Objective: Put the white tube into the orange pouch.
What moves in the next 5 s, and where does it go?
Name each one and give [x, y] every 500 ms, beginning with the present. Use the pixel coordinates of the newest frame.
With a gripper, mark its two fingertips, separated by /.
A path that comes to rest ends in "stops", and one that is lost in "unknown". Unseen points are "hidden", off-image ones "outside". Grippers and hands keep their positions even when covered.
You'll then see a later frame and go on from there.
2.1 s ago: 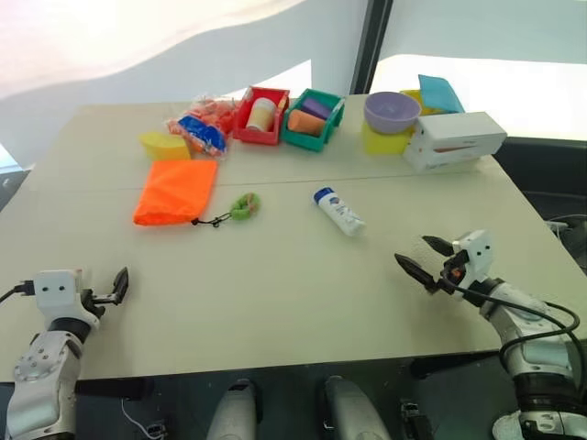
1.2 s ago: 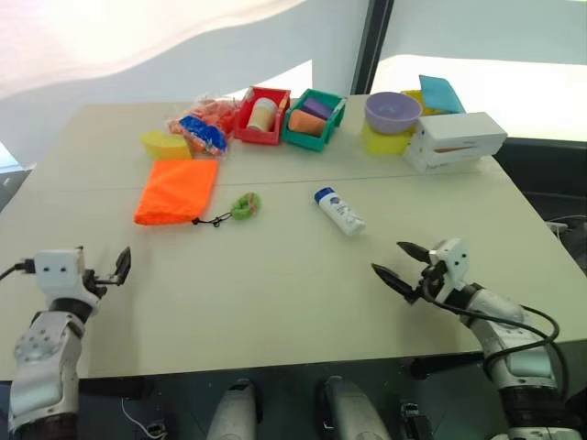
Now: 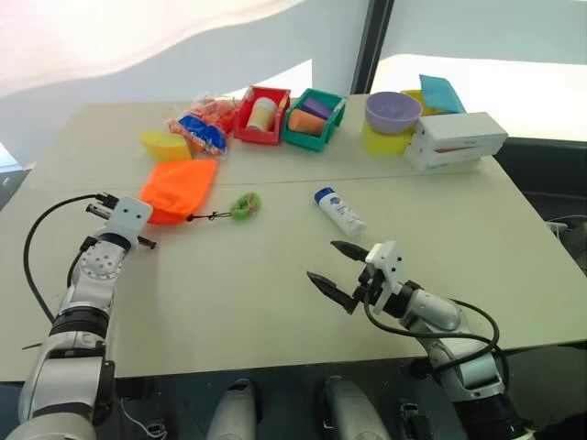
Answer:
orange drawstring pouch: [177, 192] [175, 209] [178, 229] [189, 249] [196, 261] [195, 259] [194, 258] [201, 253] [205, 251] [202, 252] [198, 253]
white tube with blue cap: [338, 211] [338, 211] [338, 211] [335, 210] [327, 217] [292, 254] [257, 291] [259, 289] [254, 277] [251, 275] [248, 283]
green fuzzy drawstring ring: [245, 206] [245, 206] [244, 208] [239, 219] [237, 225] stops
left gripper: [139, 212]/[145, 215] [166, 231]/[171, 235] [195, 253]/[199, 255] [197, 274]/[201, 277] [198, 286]/[202, 289] [197, 280]/[200, 283] [195, 275]/[199, 278] [215, 266]/[219, 270] [227, 264]/[229, 268] [213, 268]/[216, 271] [201, 267]/[204, 269]
right gripper: [306, 271]/[330, 242] [319, 250]/[345, 226] [332, 228]/[359, 212] [333, 224]/[355, 213] [327, 229]/[346, 220] [299, 268]/[314, 252] [271, 308]/[283, 283] [271, 306]/[283, 282] [264, 292]/[279, 271] [262, 291]/[275, 270] [261, 299]/[273, 275]

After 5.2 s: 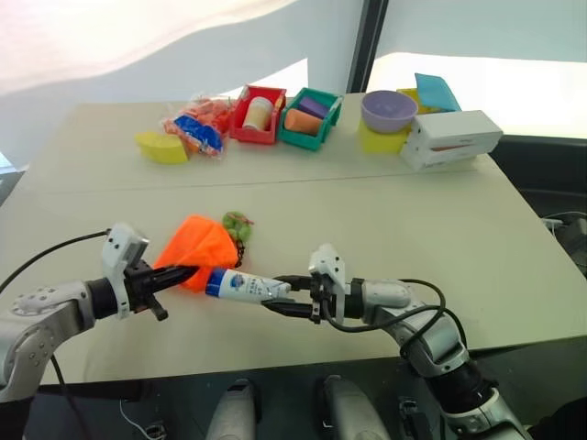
orange drawstring pouch: [196, 254] [201, 251] [209, 251] [206, 253] [203, 257] [199, 263] [188, 266] [190, 268] [193, 270] [198, 273] [204, 279]
white tube with blue cap: [247, 286] [244, 270] [237, 257] [218, 250] [213, 253] [211, 263] [196, 271] [198, 273] [201, 274] [208, 277] [215, 276]
green fuzzy drawstring ring: [237, 225] [237, 225] [237, 225] [236, 225] [235, 225] [235, 225] [238, 241] [256, 239] [274, 236] [301, 234] [315, 225]
left gripper: [196, 266]/[199, 269] [213, 266]/[216, 269] [232, 275]/[235, 279] [245, 283]/[247, 287] [231, 282]/[233, 286] [194, 280]/[196, 282] [166, 279]/[169, 282] [174, 269]/[183, 278] [182, 260]/[197, 273] [197, 246]/[215, 263] [238, 235]/[255, 265]
right gripper: [260, 302]/[272, 278] [255, 286]/[268, 264] [245, 272]/[258, 252] [228, 264]/[238, 241] [235, 273]/[247, 243] [256, 287]/[272, 251] [251, 260]/[271, 227] [264, 256]/[277, 234] [276, 253]/[284, 240] [299, 249]/[304, 243] [311, 241]/[316, 235]

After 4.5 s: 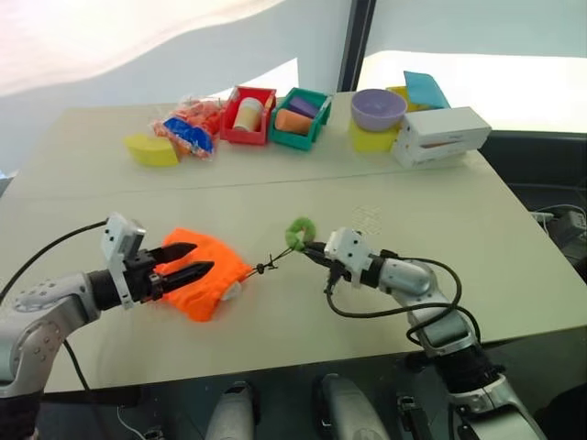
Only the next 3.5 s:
orange drawstring pouch: [198, 273] [204, 279] [204, 276] [210, 278] [211, 279] [202, 276] [199, 273] [200, 270]
green fuzzy drawstring ring: [301, 234] [315, 225] [308, 224] [305, 223] [304, 223] [315, 219] [323, 224] [323, 231]
left gripper: [197, 246]/[215, 263] [238, 235]/[255, 265] [269, 247]/[279, 280] [275, 247]/[278, 280] [279, 254]/[280, 271] [264, 262]/[265, 271] [247, 249]/[251, 271] [175, 232]/[197, 246]
right gripper: [299, 249]/[304, 243] [311, 241]/[316, 235] [305, 240]/[311, 233] [303, 239]/[309, 233] [302, 240]/[307, 233] [315, 235]/[320, 228] [324, 234]/[330, 222] [340, 247]/[355, 230]

